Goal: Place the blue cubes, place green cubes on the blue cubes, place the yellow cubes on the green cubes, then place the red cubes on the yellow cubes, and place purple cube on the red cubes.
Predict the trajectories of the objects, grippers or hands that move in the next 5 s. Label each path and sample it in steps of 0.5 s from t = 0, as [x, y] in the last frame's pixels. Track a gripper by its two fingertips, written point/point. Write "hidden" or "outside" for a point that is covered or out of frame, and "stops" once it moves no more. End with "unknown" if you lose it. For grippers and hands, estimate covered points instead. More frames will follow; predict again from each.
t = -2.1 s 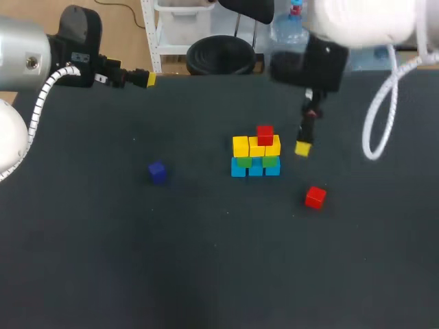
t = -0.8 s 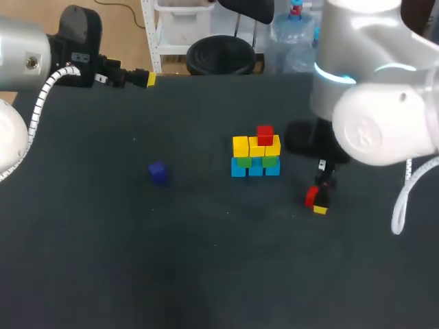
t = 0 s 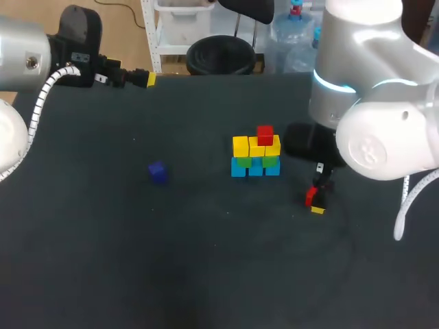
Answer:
red cube: [316, 198] [316, 198] [317, 196] [320, 188] [321, 153] [300, 127] [278, 119] [257, 115] [250, 122] [248, 127] [249, 130]
robot's right gripper: [318, 211]/[324, 181] [317, 212]/[321, 186] [317, 204]/[319, 192] [322, 192]/[322, 182] [324, 154]/[322, 144] [306, 128]/[304, 117] [273, 118]/[270, 107] [258, 115]/[256, 106] [252, 123]/[249, 114] [250, 129]/[248, 120] [250, 132]/[248, 124]

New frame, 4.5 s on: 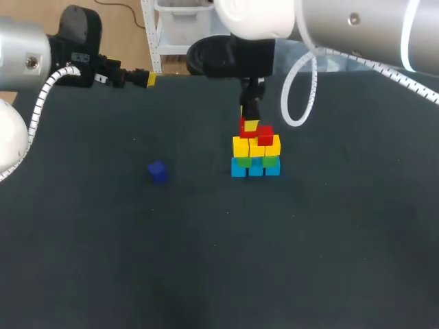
red cube: [248, 127] [249, 130] [250, 133] [251, 134] stops
robot's right gripper: [250, 129]/[247, 121] [251, 132]/[248, 124] [252, 133]/[249, 126] [252, 135]/[250, 128] [251, 135]/[249, 128] [252, 136]/[250, 129] [251, 137]/[248, 130] [251, 139]/[247, 130] [251, 138]/[244, 118] [249, 109]/[245, 86] [273, 66]/[275, 41]

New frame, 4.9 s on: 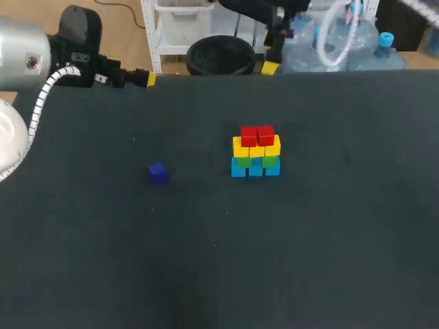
purple cube: [158, 172] [158, 172] [158, 172] [158, 172] [158, 172] [158, 172] [158, 172] [158, 172] [158, 172] [158, 172] [160, 158]
robot's left gripper: [120, 67]/[151, 79] [120, 67]/[151, 79] [120, 67]/[151, 79] [120, 67]/[151, 79] [120, 67]/[151, 79] [120, 67]/[151, 79] [124, 113]/[149, 131] [138, 142]/[158, 161] [146, 149]/[163, 171] [147, 154]/[164, 177] [154, 163]/[160, 171]
robot's right gripper: [268, 71]/[269, 47] [307, 58]/[310, 32] [342, 82]/[347, 56] [341, 91]/[351, 59] [328, 81]/[351, 54] [329, 82]/[354, 55] stops

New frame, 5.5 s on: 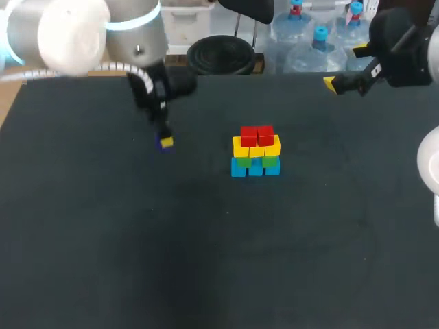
purple cube: [163, 141] [201, 120] [235, 116] [254, 121] [265, 123] [259, 125] stops
robot's left gripper: [165, 132]/[167, 141] [201, 100]/[201, 109] [242, 109]/[243, 119] [265, 117]/[265, 127] [268, 118]/[269, 127] [263, 119]/[264, 128] [263, 120]/[264, 129] [265, 121]/[265, 132] [264, 112]/[266, 139] [258, 95]/[261, 122] [234, 68]/[244, 96]

